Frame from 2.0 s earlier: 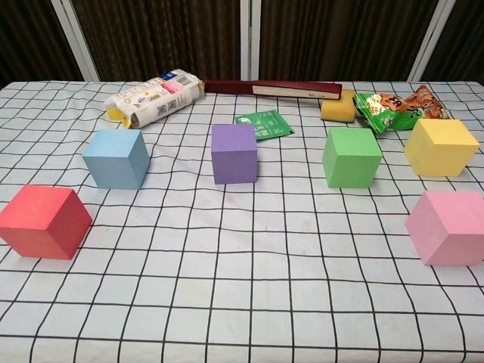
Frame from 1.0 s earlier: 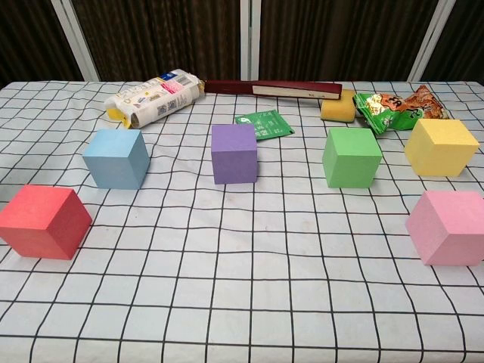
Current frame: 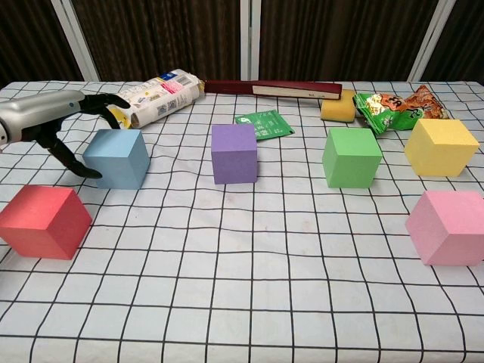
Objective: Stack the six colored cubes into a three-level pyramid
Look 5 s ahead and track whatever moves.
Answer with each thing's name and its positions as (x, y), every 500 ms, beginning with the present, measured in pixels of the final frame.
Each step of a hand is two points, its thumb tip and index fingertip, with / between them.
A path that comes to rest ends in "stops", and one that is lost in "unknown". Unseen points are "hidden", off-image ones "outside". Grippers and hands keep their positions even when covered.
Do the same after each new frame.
blue cube: (116, 158) (136, 149) (164, 152) (182, 155) (188, 154) (191, 154) stops
left robot hand: (101, 176)/(119, 129) (130, 160)/(135, 120) (163, 159)/(162, 123) (184, 162)/(181, 127) (190, 161)/(187, 126) (194, 161)/(189, 127) (197, 163)/(191, 128) (197, 170)/(196, 127) (178, 162)/(186, 110) (73, 127)/(88, 61) outside

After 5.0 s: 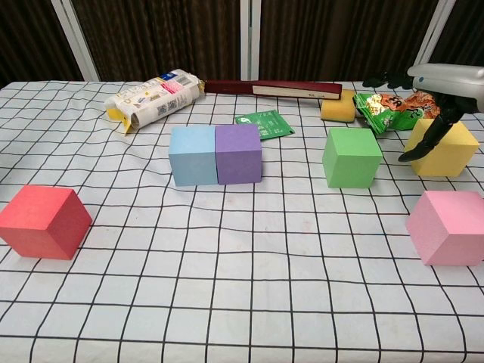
green cube: (352, 157) (352, 157) (343, 146) (316, 143) (296, 148) (290, 148) (286, 150) (283, 151) (281, 151) stops
right robot hand: (400, 159)/(365, 85) (373, 166)/(353, 115) (353, 158)/(341, 117) (326, 153)/(314, 113) (305, 159)/(294, 118) (298, 159)/(289, 119) (294, 160)/(285, 121) (289, 162)/(281, 122) (288, 162)/(280, 123) stops

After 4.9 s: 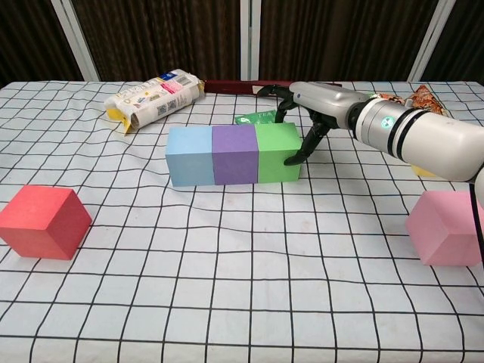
red cube: (44, 222) (44, 222) (44, 222) (44, 222) (44, 222) (44, 222) (45, 222) (50, 183) (100, 125) (161, 110) (182, 118)
left robot hand: outside outside outside outside outside (0, 238)/(51, 183) (16, 235)/(52, 185) (31, 190)/(51, 147) (87, 126)/(98, 88) (155, 108)/(160, 75) (180, 116)/(182, 86)
right robot hand: (284, 163)/(278, 123) (284, 164)/(276, 123) (289, 166)/(271, 115) (309, 129)/(287, 58) (368, 76)/(360, 9) (413, 57)/(417, 0) (430, 63)/(436, 0) (443, 55)/(451, 0) outside outside outside

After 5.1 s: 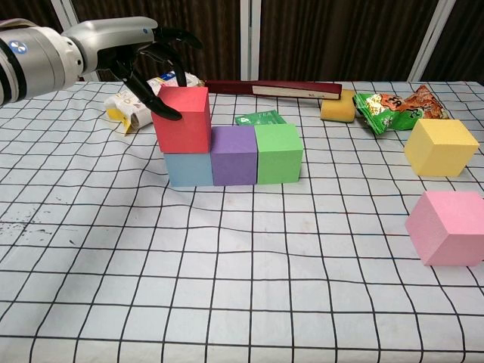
red cube: (182, 119) (189, 117) (189, 117) (189, 117) (189, 117) (189, 117) (189, 117) (188, 113) (183, 101) (192, 107) (206, 115)
left robot hand: (181, 117)/(183, 88) (177, 104)/(189, 67) (51, 118)/(74, 61) outside outside outside outside outside outside outside outside
right robot hand: outside outside (429, 67)/(431, 0) (300, 91)/(299, 28) (210, 118)/(214, 57) (183, 131)/(194, 77) (189, 133)/(201, 86) (186, 123)/(200, 81) (184, 110)/(195, 67) (198, 115)/(200, 72) (213, 123)/(211, 80)

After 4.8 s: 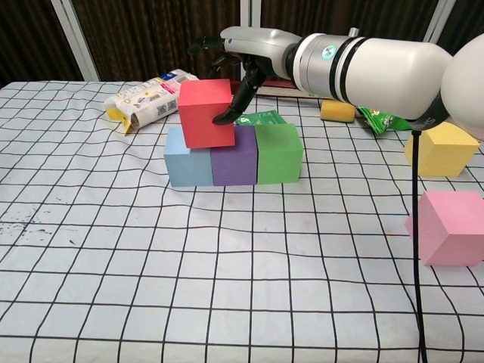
red cube: (206, 113) (204, 116) (203, 118) (199, 119) stops
right robot hand: (214, 122)/(212, 78) (211, 125)/(209, 82) (211, 126)/(209, 84) (205, 129)/(204, 86) (205, 129)/(204, 87) (205, 130)/(205, 88) (218, 115)/(210, 54) (268, 109)/(248, 31) (451, 163)/(405, 79) (482, 226)/(443, 155) (473, 242)/(441, 185)

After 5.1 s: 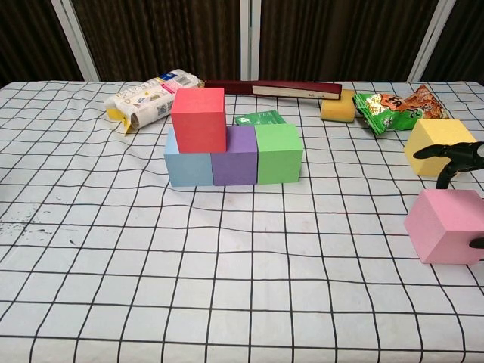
pink cube: (451, 226) (391, 141) (326, 95) (271, 106) (255, 110) (252, 115) stops
right robot hand: (470, 244)/(439, 190) (407, 154)/(383, 102) (338, 103)/(319, 54) (280, 112)/(264, 70) (261, 115)/(247, 72) (257, 121)/(245, 78) (257, 121)/(247, 81) (257, 122)/(248, 83) stops

